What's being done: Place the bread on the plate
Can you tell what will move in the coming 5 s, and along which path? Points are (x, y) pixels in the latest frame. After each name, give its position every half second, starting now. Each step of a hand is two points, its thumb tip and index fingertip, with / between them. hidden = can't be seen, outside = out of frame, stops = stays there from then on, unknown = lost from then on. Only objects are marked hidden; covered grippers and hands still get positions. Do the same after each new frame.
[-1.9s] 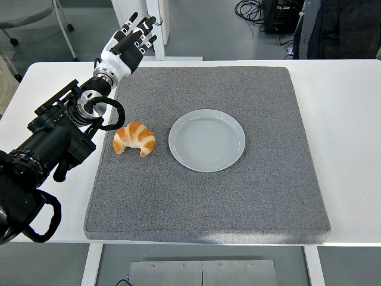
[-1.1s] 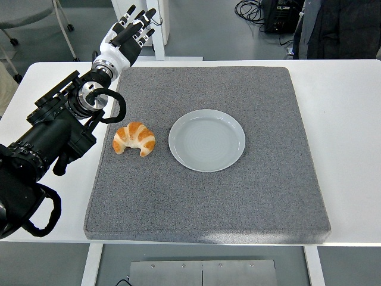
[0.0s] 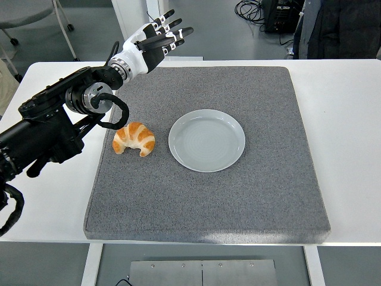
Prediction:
croissant: (134, 138) (134, 138) (134, 138) (134, 138) (134, 138) (134, 138) (135, 138) (136, 136) (138, 136) (138, 121) (139, 78)
black and white robot hand: (193, 30)/(174, 11) (184, 48)/(170, 8) (178, 81)/(177, 28) (156, 122)/(168, 66) (133, 142)/(152, 90) (130, 157)/(154, 108) (133, 154)/(155, 107) (138, 151)/(159, 112) (143, 149)/(160, 121) (144, 132)/(159, 113) (145, 91)/(162, 70)

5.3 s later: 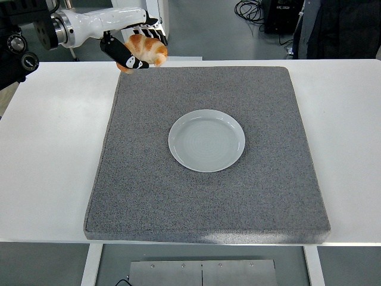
croissant: (142, 52) (181, 68) (214, 89) (230, 115) (219, 130) (213, 138) stops
black and white robot hand: (148, 66)/(167, 44) (185, 81)/(206, 62) (214, 101)/(240, 86) (231, 127)/(254, 114) (221, 141)/(242, 128) (215, 148)/(235, 136) (214, 148)/(235, 134) (214, 127)/(251, 81) (217, 88)/(238, 29) (204, 59)/(202, 3) (187, 41)/(169, 1)

